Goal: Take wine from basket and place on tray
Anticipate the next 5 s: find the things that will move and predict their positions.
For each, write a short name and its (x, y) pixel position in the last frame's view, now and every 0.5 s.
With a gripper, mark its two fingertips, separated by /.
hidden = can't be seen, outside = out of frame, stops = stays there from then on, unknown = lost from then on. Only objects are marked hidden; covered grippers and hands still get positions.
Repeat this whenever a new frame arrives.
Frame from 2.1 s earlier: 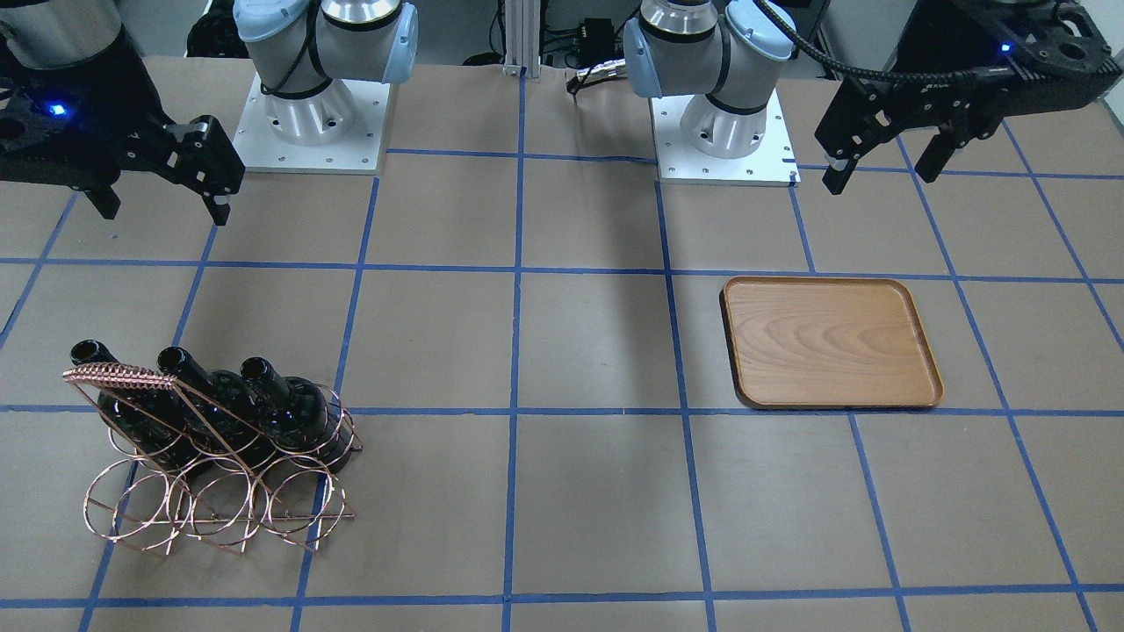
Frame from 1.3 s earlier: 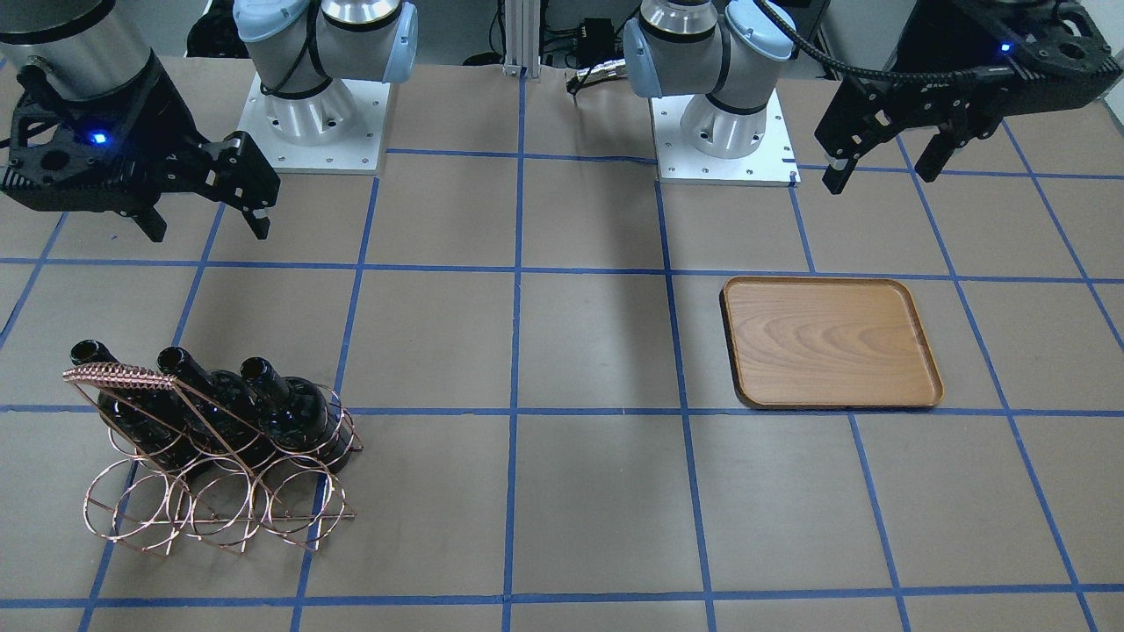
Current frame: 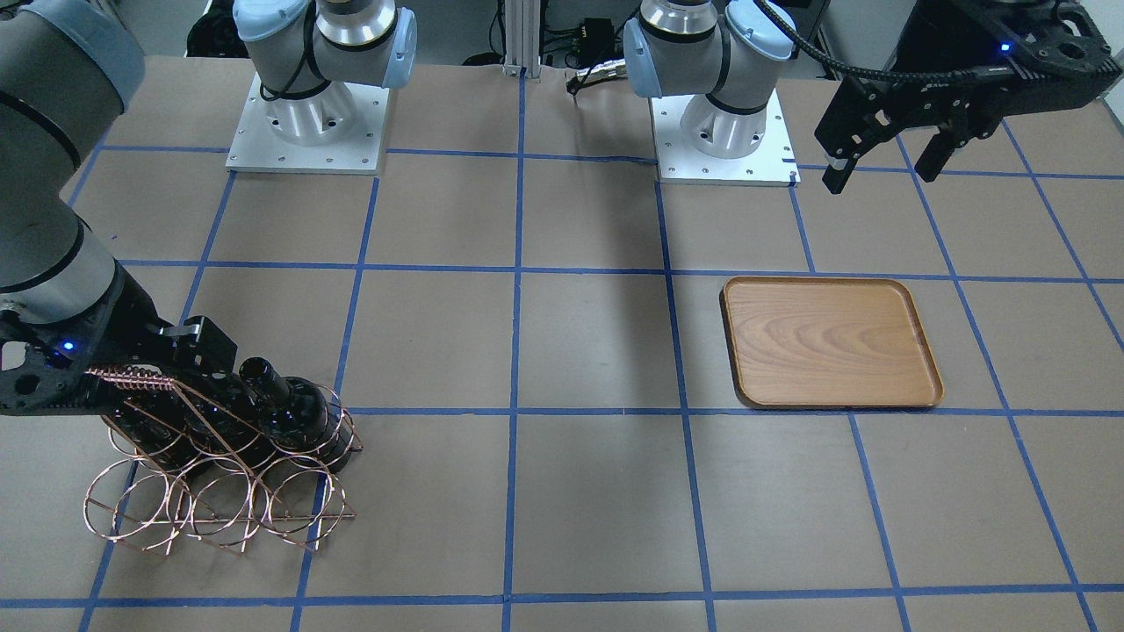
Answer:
dark wine bottle: (220, 411) (220, 411) (220, 411) (216, 400) (195, 336) (246, 298) (375, 289) (481, 303) (555, 337) stops
robot's right gripper: (205, 398)/(112, 400) (217, 389)/(135, 392) (201, 383)/(155, 385) (194, 386)/(162, 387) (159, 318)/(123, 319) (174, 171)/(136, 170) (377, 185)/(343, 183) (527, 256)/(498, 252) (567, 288)/(540, 285) (570, 290)/(541, 286) (583, 287)/(513, 279)

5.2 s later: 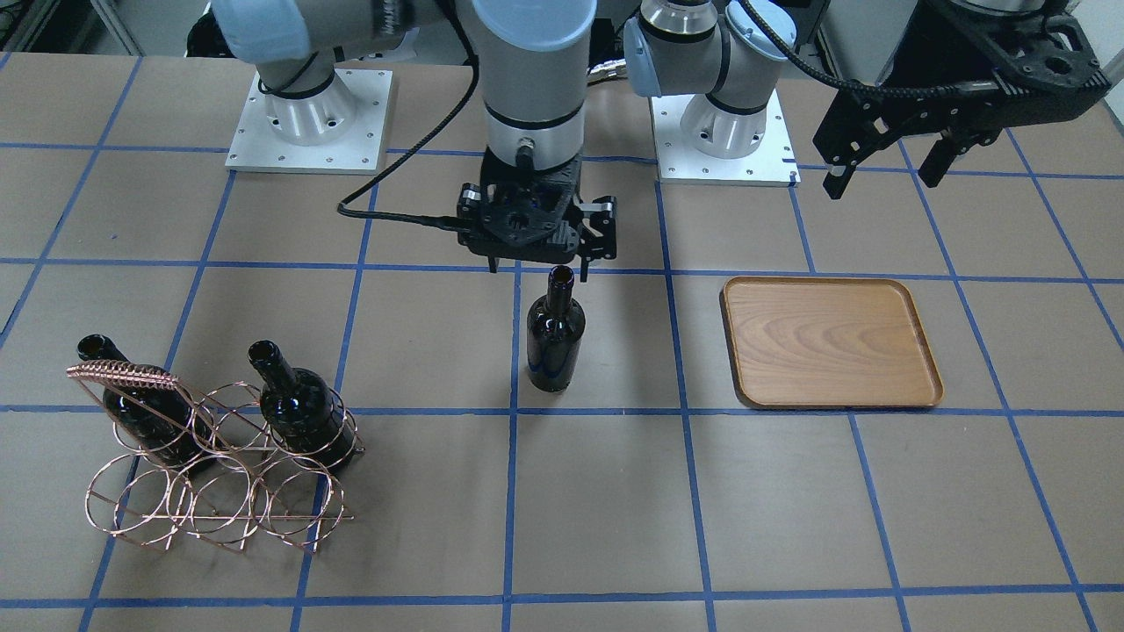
dark wine bottle: (555, 337) (555, 337) (555, 337) (555, 337) (555, 337) (560, 335) (571, 331) (664, 319) (756, 306) (849, 294) (852, 295)
robot's left gripper: (921, 188)/(834, 199) (855, 235)/(766, 244) (701, 299)/(613, 299) (618, 324)/(542, 318) (592, 312)/(527, 305) (567, 306)/(540, 303) (627, 304)/(600, 301) (806, 277)/(778, 276) (912, 253)/(886, 254) (902, 255)/(878, 255) (901, 258)/(875, 258)
robot's right gripper: (551, 281)/(464, 273) (386, 242)/(286, 232) (296, 195)/(193, 183) (307, 149)/(204, 143) (301, 126)/(196, 121) (307, 73)/(206, 66) (314, 60)/(213, 55) (317, 59)/(217, 54) (316, 59)/(215, 55) (315, 73)/(214, 69) (302, 120)/(196, 117)

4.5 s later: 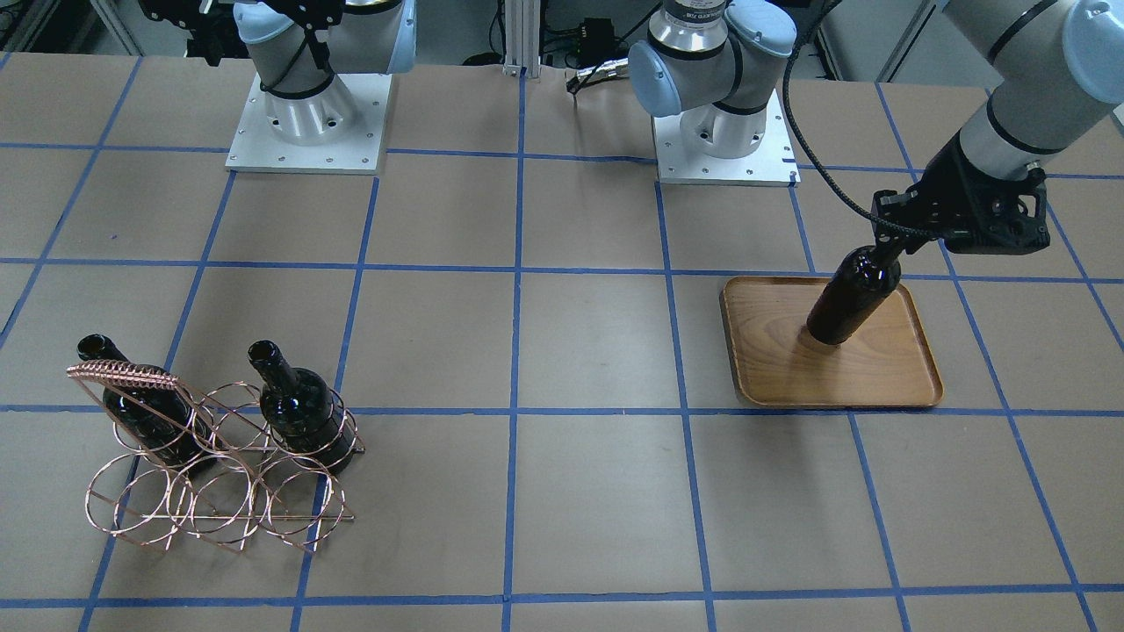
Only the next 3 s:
robot's left gripper: (902, 255)/(878, 255) (901, 258)/(875, 258) (955, 238)/(882, 240) (956, 193)/(877, 205) (858, 215)/(775, 232) (806, 243)/(716, 255) (803, 244)/(712, 253)
robot's right gripper: (315, 75)/(214, 72) (301, 121)/(195, 118) (283, 153)/(174, 150) (267, 159)/(158, 154) (271, 163)/(162, 158) stops

